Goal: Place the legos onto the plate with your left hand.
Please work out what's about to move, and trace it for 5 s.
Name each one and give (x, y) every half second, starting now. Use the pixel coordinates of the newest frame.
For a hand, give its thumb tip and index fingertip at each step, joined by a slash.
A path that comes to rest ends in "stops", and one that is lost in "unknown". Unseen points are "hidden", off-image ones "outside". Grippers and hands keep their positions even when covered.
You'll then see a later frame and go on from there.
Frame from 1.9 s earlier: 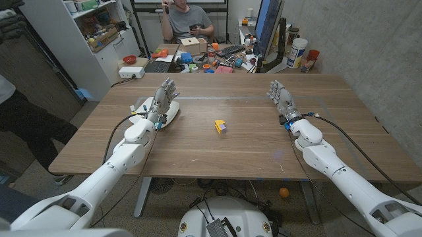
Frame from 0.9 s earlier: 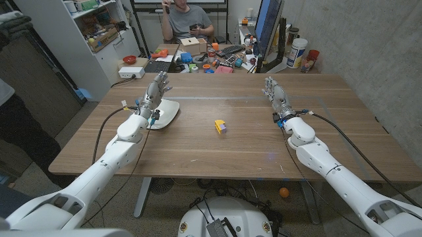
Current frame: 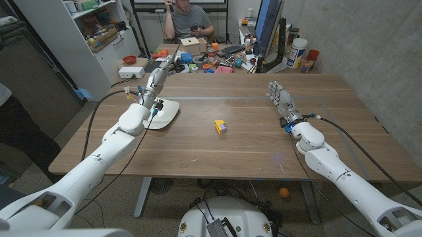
left robot hand: (175, 72)/(171, 56) (181, 58)/(177, 45) (187, 41)/(182, 31) (202, 37)/(198, 22) (220, 38)/(218, 19) (238, 42)/(239, 21) (250, 54)/(257, 29) (253, 70)/(263, 42) (249, 82)/(259, 58) (246, 91)/(254, 70) (243, 100)/(252, 83)
right robot hand: (267, 94)/(270, 83) (268, 96)/(272, 84) (270, 97)/(273, 85) (271, 97)/(275, 86) (272, 98)/(276, 87) stops

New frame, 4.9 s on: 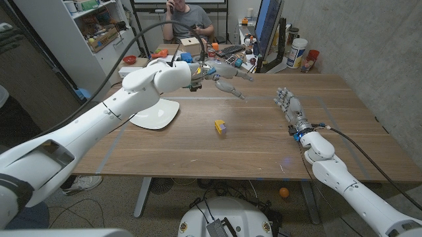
left robot hand: (244, 99)/(253, 80) (239, 106)/(248, 92) (234, 110)/(242, 97) (230, 113)/(237, 102) (228, 118)/(236, 108) (227, 122)/(236, 114) (226, 127)/(235, 120) (224, 130)/(233, 124) (223, 132)/(231, 126) (221, 133)/(230, 127) (219, 130)/(230, 126)

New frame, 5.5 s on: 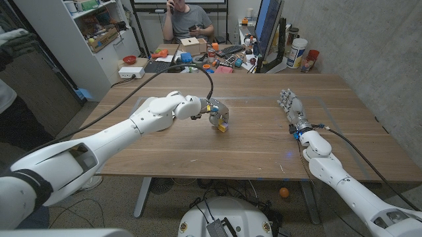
yellow and purple lego stack: (222, 126) (222, 123) (222, 118) (220, 112) (216, 107) (210, 102) (205, 99) (198, 98) (191, 98) (184, 100) (176, 102)
left robot hand: (218, 126)/(227, 123) (218, 123)/(227, 121) (218, 119)/(226, 116) (215, 114)/(224, 110) (211, 109)/(220, 105) (206, 104)/(214, 99) (200, 102)/(209, 97) (194, 101)/(202, 95) (187, 100)/(194, 94) (180, 102)/(187, 96) (172, 104)/(180, 98)
right robot hand: (278, 101)/(283, 90) (277, 100)/(282, 90) (277, 100)/(282, 90) (276, 99)/(281, 88) (275, 98)/(279, 87) (274, 97)/(278, 85) (273, 95)/(276, 84) (271, 95)/(274, 84) (269, 95)/(273, 84) (268, 95)/(271, 83) (266, 95)/(269, 83)

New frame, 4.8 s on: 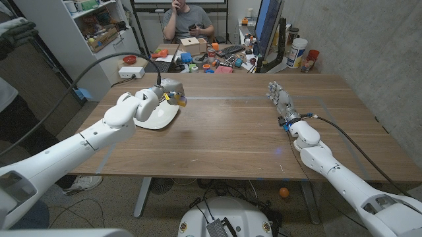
yellow and purple lego stack: (180, 101) (172, 103) (164, 104) (159, 106) (154, 106) (150, 106) (146, 105) (148, 106) (151, 108) stops
left robot hand: (176, 103)/(183, 97) (168, 105)/(175, 99) (160, 107)/(167, 100) (154, 108)/(162, 102) (150, 108)/(157, 102) (146, 108)/(153, 101) (142, 108)/(149, 101) (144, 109)/(151, 102) (147, 111)/(154, 103) stops
right robot hand: (266, 95)/(270, 83) (265, 95)/(268, 83) (264, 94)/(266, 83) (263, 94)/(265, 82) (262, 94)/(264, 82) stops

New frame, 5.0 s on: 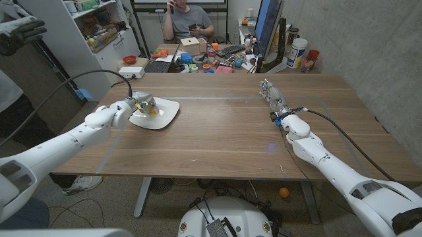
left robot hand: (149, 112)/(155, 105) (155, 113)/(156, 103) (159, 114)/(155, 103) (158, 110)/(154, 100) (157, 102)/(154, 93) (159, 94)/(155, 86) (159, 87)/(155, 78) (159, 78)/(154, 68) (157, 70)/(152, 57) (153, 62)/(147, 48) (149, 58)/(143, 44)

